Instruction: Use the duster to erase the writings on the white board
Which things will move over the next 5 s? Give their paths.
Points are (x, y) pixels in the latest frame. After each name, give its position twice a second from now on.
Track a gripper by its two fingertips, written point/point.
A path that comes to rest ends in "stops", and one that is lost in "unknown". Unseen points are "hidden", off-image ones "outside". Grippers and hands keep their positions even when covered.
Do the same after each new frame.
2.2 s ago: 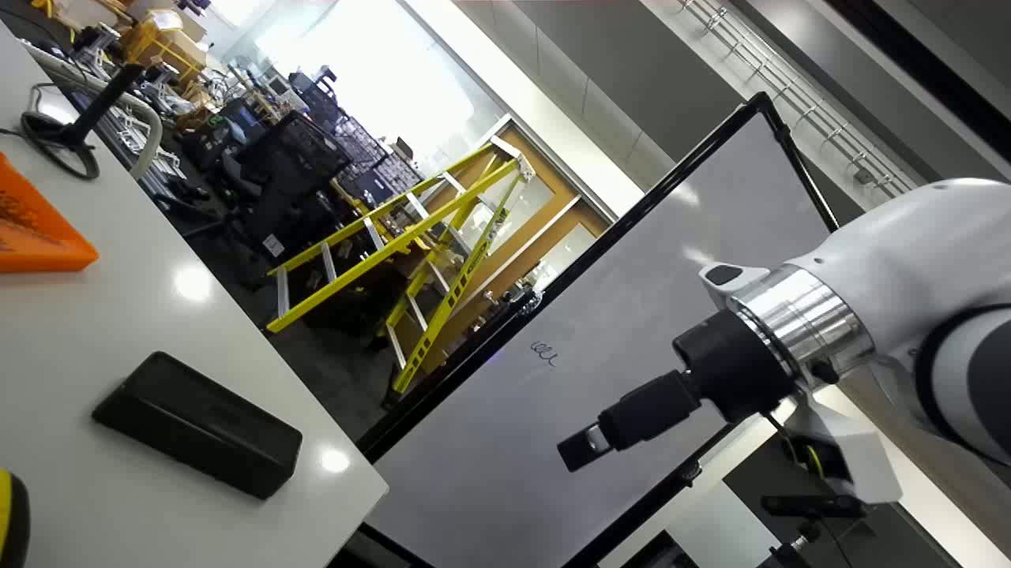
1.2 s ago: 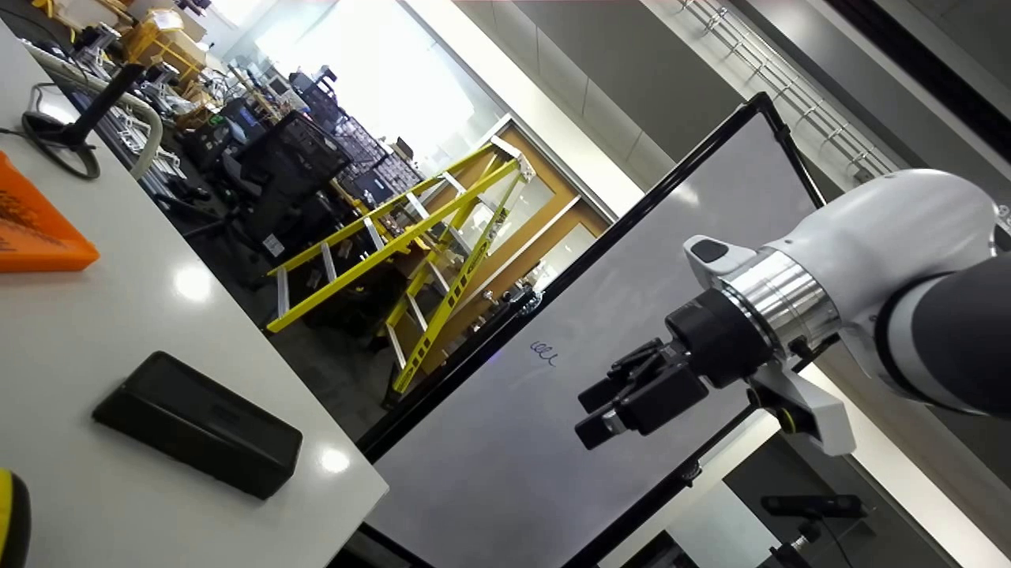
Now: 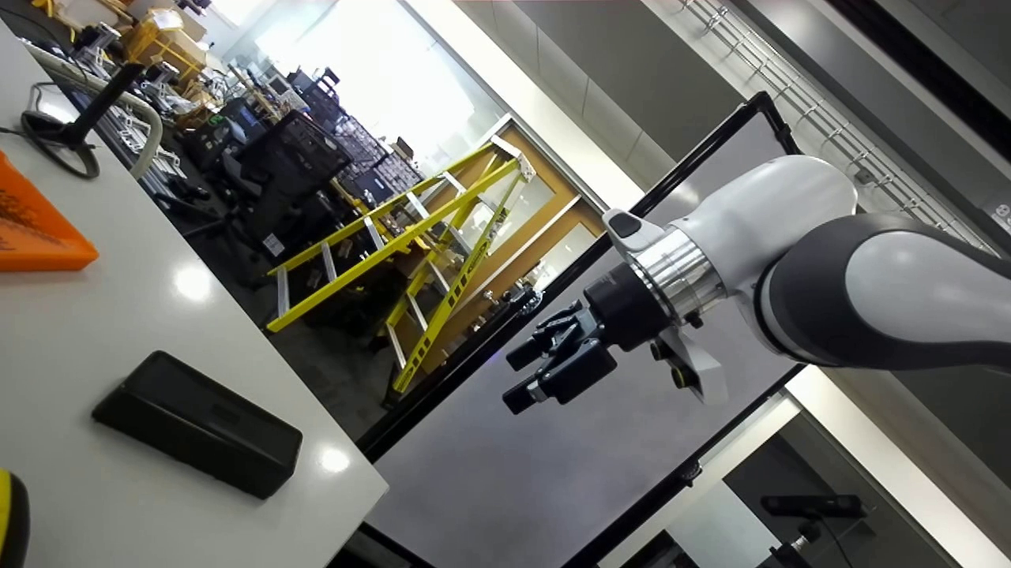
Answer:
black whiteboard duster: (199, 424) (199, 424) (199, 424) (199, 424) (199, 424) (202, 418) (234, 383) (347, 342) (498, 366) (593, 401) (624, 402)
gripper: (509, 365)/(507, 404) (441, 350)/(431, 401) (374, 342)/(354, 391) (299, 349)/(267, 414) (253, 360)/(214, 440) (226, 383)/(193, 449) (223, 379)/(197, 426) (354, 311)/(333, 346) (497, 352)/(490, 387) (619, 386)/(615, 419) (616, 389)/(612, 422)

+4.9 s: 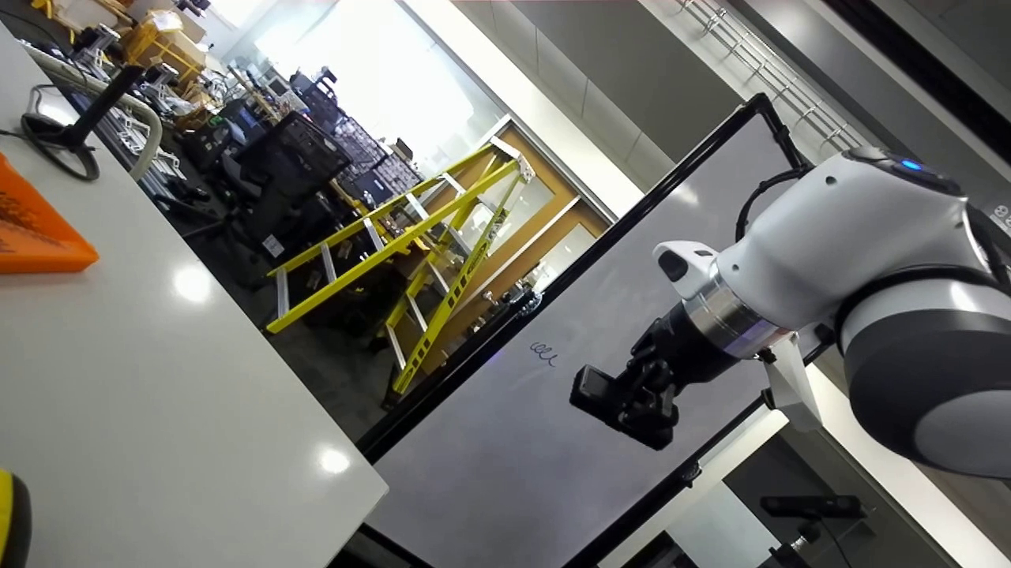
black whiteboard duster: (621, 409) (636, 381) (651, 361) (654, 361) (648, 355) (646, 350) (648, 346) (644, 344) (623, 355) (601, 343) (587, 336)
gripper: (616, 389)/(612, 422) (636, 361)/(633, 394) (649, 338)/(646, 370) (655, 346)/(649, 377) (646, 334)/(640, 364) (644, 338)/(635, 366) (646, 334)/(636, 361) (653, 329)/(639, 352) (631, 347)/(613, 366) (608, 337)/(589, 354) (588, 323)/(570, 340)

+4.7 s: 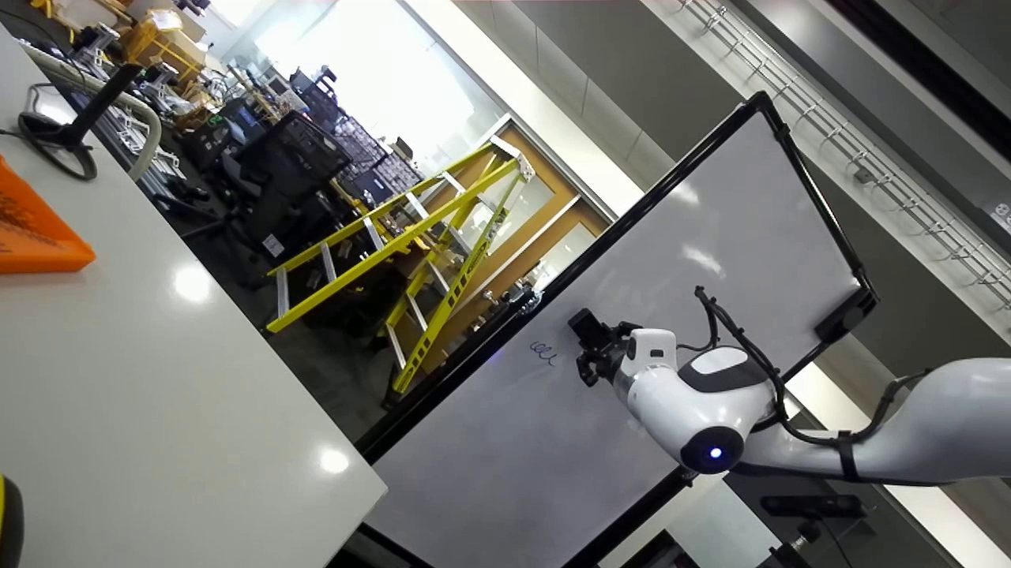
black whiteboard duster: (594, 336) (583, 336) (577, 352) (568, 359) (548, 369) (547, 365) (555, 355) (562, 345) (554, 347) (546, 350) (502, 371)
gripper: (601, 329)/(582, 346) (587, 326)/(569, 343) (585, 348)/(568, 365) (575, 354)/(559, 371) (553, 365)/(538, 384) (547, 369)/(533, 389) (554, 358)/(540, 378) (567, 338)/(552, 358) (566, 337)/(552, 357) (553, 343)/(540, 363) (507, 362)/(495, 385)

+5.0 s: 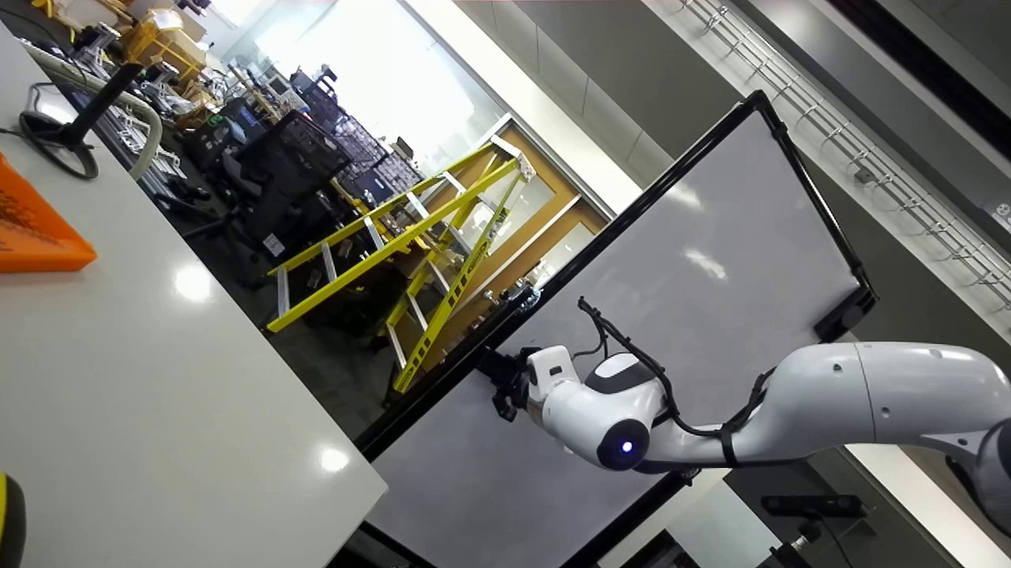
black whiteboard duster: (502, 371) (481, 354) (455, 330) (426, 325) (410, 336) (393, 303) (333, 270) (280, 365) (231, 441) (212, 465) (212, 465)
gripper: (507, 362)/(495, 385) (488, 348)/(475, 372) (459, 317)/(445, 348) (429, 310)/(413, 344) (412, 326)/(398, 362) (399, 287)/(382, 322) (348, 234)/(325, 276) (284, 346)/(262, 405) (279, 409)/(254, 495) (302, 400)/(272, 522) (322, 375)/(292, 516)

